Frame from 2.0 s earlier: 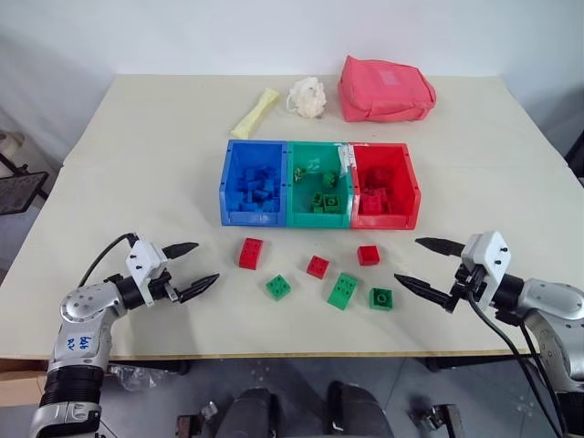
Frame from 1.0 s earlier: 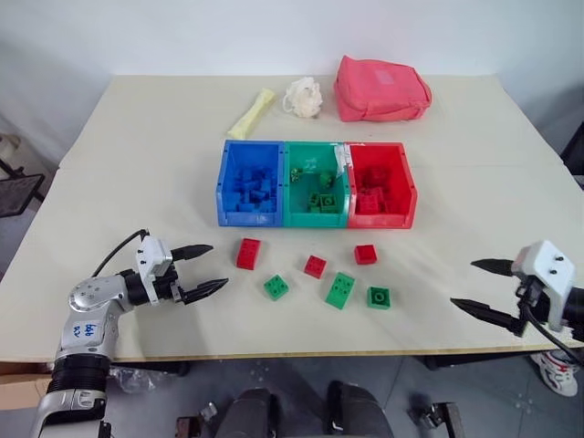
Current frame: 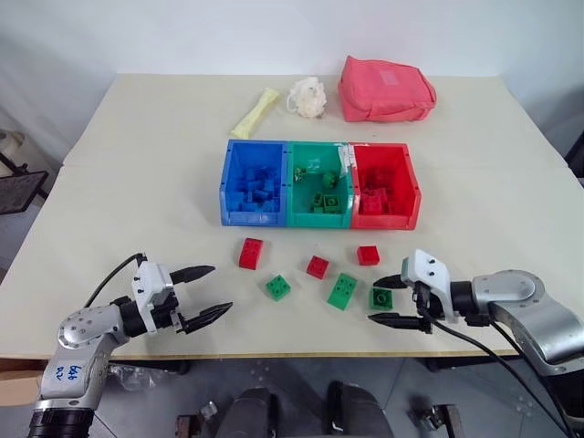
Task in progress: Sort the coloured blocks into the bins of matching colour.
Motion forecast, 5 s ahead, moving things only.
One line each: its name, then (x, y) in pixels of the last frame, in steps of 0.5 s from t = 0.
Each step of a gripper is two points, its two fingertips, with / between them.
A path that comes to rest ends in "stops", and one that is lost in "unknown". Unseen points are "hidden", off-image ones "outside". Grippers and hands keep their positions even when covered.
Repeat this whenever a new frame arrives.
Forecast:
dark green square block: (381, 298) (360, 269) (335, 233) (310, 197) stops
red square block: (368, 255) (367, 255) (366, 255) (365, 255) (368, 255) (368, 255) (367, 243) (366, 213) (365, 184) (367, 178) (367, 178)
left gripper: (216, 267)/(234, 302) (221, 259)/(238, 294) (226, 252)/(242, 287) (231, 245)/(245, 280) (227, 247)/(242, 283) (227, 247)/(240, 285) (228, 246)/(241, 285) (231, 244)/(244, 282) (235, 242)/(247, 280) (235, 247)/(247, 285) (238, 255)/(249, 294)
right gripper: (372, 284)/(367, 317) (373, 264)/(365, 294) (374, 237)/(362, 272) (375, 210)/(360, 250) (390, 236)/(373, 267) (374, 241)/(357, 265) (374, 241)/(358, 261) (390, 233)/(371, 260) (407, 224)/(385, 259) (395, 258)/(382, 295) (342, 267)/(332, 304)

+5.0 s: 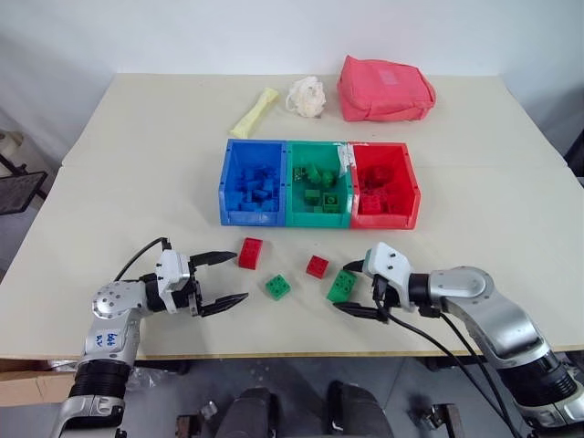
long green block: (341, 287) (334, 245) (324, 194) (310, 194) (302, 194) stops
red square block: (318, 266) (315, 266) (313, 266) (313, 266) (314, 266) (317, 266) (317, 266) (317, 266) (310, 257) (351, 204) (368, 188)
right gripper: (342, 267)/(332, 304) (337, 227)/(324, 261) (332, 179)/(314, 211) (334, 186)/(318, 222) (359, 214)/(346, 253) (416, 258)/(406, 300) (391, 242)/(382, 287) (321, 245)/(313, 280) (316, 249)/(308, 266) (370, 195)/(350, 213) (394, 184)/(374, 213)

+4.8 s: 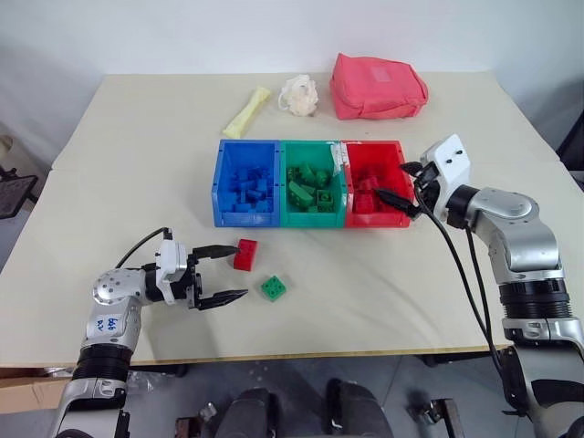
red square block: (359, 175) (359, 175) (359, 175) (360, 175) (363, 175) (367, 175) (372, 176) (369, 176) stops
long green block: (301, 194) (301, 194) (301, 194) (302, 194) (305, 194) (308, 194) (315, 191) (313, 189) stops
red square block: (368, 185) (369, 191) (370, 193) (371, 193) (374, 193) (377, 193) (383, 194) (380, 194) stops
green square block: (273, 288) (273, 288) (273, 288) (274, 288) (277, 287) (289, 274) (312, 218) (309, 200) (301, 204) stops
long red block: (245, 255) (245, 255) (245, 255) (247, 254) (249, 253) (251, 253) (257, 252) (253, 252) stops
left gripper: (240, 249)/(248, 290) (220, 267)/(236, 302) (214, 282)/(236, 317) (250, 280)/(270, 317) (277, 274)/(291, 304) (290, 263)/(300, 282) (318, 197)/(334, 218) (301, 183)/(320, 213) (238, 231)/(254, 265) (195, 261)/(212, 294) (219, 250)/(238, 281)
right gripper: (400, 166)/(373, 189) (385, 212)/(375, 249) (375, 228)/(372, 271) (373, 228)/(370, 271) (380, 230)/(375, 272) (389, 230)/(381, 272) (404, 209)/(388, 250) (411, 201)/(391, 240) (400, 224)/(392, 267) (394, 238)/(395, 283) (389, 233)/(390, 278)

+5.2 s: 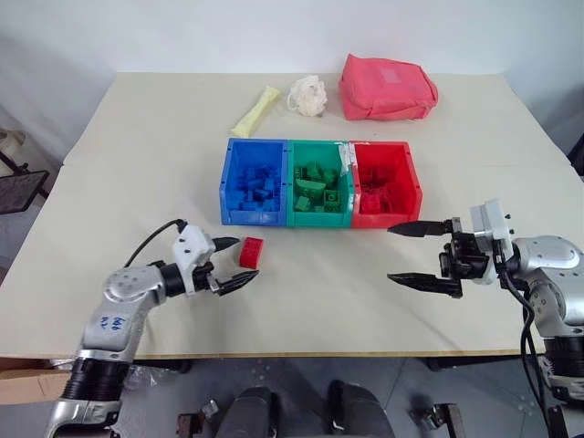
long red block: (250, 253) (253, 251) (290, 243) (364, 206) (398, 225) (421, 291) (413, 288) (410, 287) (406, 285) (404, 281) (402, 271)
left gripper: (240, 240)/(259, 271) (252, 235)/(269, 263) (292, 224)/(308, 255) (363, 176)/(384, 211) (378, 148)/(406, 182) (327, 174)/(349, 208) (278, 215)/(289, 255) (262, 241)/(268, 285) (261, 255)/(266, 300) stops
right gripper: (386, 230)/(386, 276) (390, 234)/(386, 279) (404, 224)/(394, 268) (428, 214)/(410, 255) (435, 210)/(412, 251) (433, 215)/(412, 256) (453, 247)/(436, 286) (452, 268)/(439, 306) (430, 266)/(422, 305) (414, 262)/(407, 297) (405, 259)/(396, 283)

